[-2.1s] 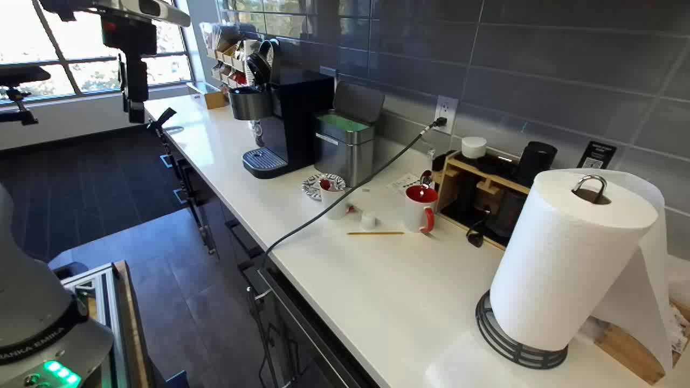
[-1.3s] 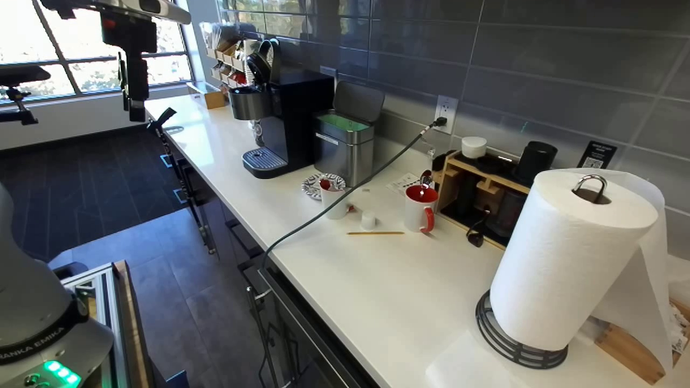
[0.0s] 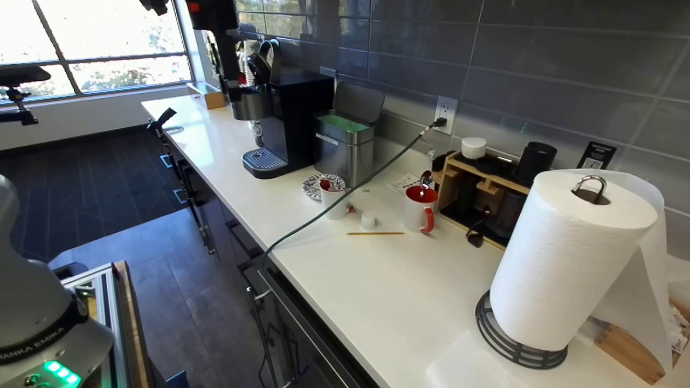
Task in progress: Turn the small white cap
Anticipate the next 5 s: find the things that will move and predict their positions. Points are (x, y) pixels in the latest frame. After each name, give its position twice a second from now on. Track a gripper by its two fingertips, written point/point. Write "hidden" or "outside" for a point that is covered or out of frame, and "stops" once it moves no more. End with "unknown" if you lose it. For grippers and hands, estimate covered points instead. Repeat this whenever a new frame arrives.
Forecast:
gripper: (234, 102)/(226, 95) (252, 99)/(244, 94) (252, 107)/(245, 100) (270, 167)/(267, 153) (289, 206)/(291, 193) (286, 208)/(292, 192) (321, 215)/(332, 194) (351, 214)/(363, 192) (355, 221)/(371, 200) (355, 224)/(371, 207) (356, 216)/(370, 203)

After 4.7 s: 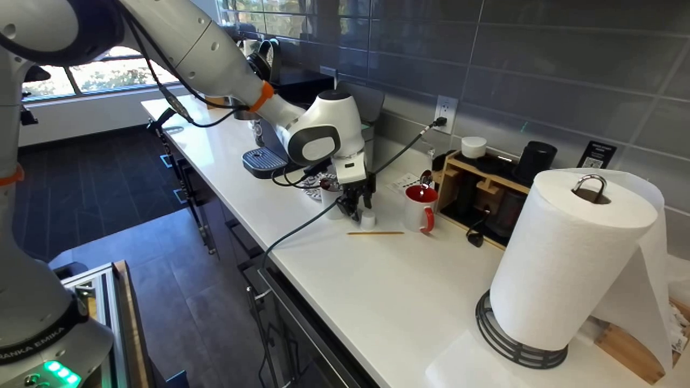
gripper: (356, 220)/(368, 208) (357, 217)/(374, 199) (357, 220)/(375, 202) (369, 219)/(382, 204) (381, 225)/(388, 217) (380, 226)/(385, 220) (368, 225)/(382, 213) (355, 220)/(371, 207) (354, 218)/(372, 206) (363, 217)/(380, 203) (368, 219)/(384, 206)

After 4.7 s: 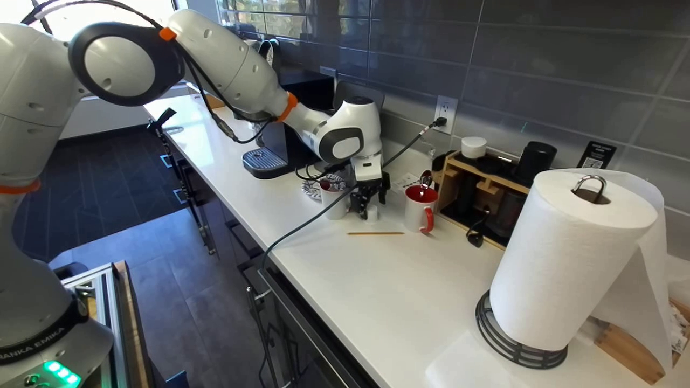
small white cap: (372, 214) (379, 215) (385, 216) (400, 228) (383, 253) (373, 259) stops
gripper: (365, 218)/(381, 204) (370, 219)/(383, 208) (380, 220)/(388, 213) (399, 234)/(407, 227) (380, 257)/(389, 251) (364, 260)/(385, 248) (359, 251)/(382, 239) (360, 251)/(384, 239) (364, 262)/(390, 249) (368, 266)/(396, 253) (369, 264)/(398, 251)

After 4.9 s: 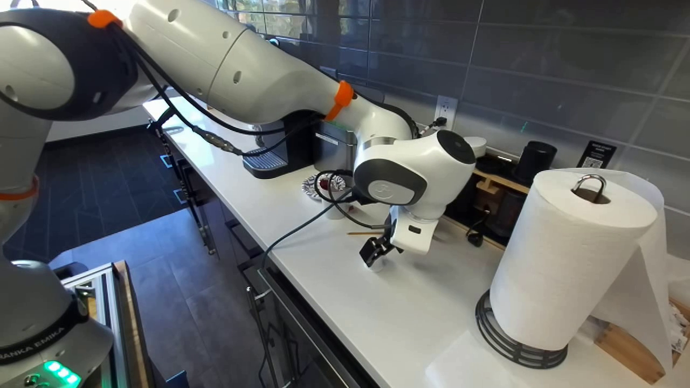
small white cap: (373, 259) (372, 259) (371, 260) (369, 261) (366, 254) (353, 231) (351, 221) (347, 242) (342, 245) stops
gripper: (368, 265)/(396, 252) (370, 268)/(400, 256) (361, 272)/(388, 260) (357, 263)/(377, 254) (360, 256)/(371, 251) (343, 228)/(354, 224) (332, 208)/(342, 205) (338, 197)/(356, 193) (346, 201)/(375, 193) (349, 212)/(378, 202) (330, 238)/(355, 216)

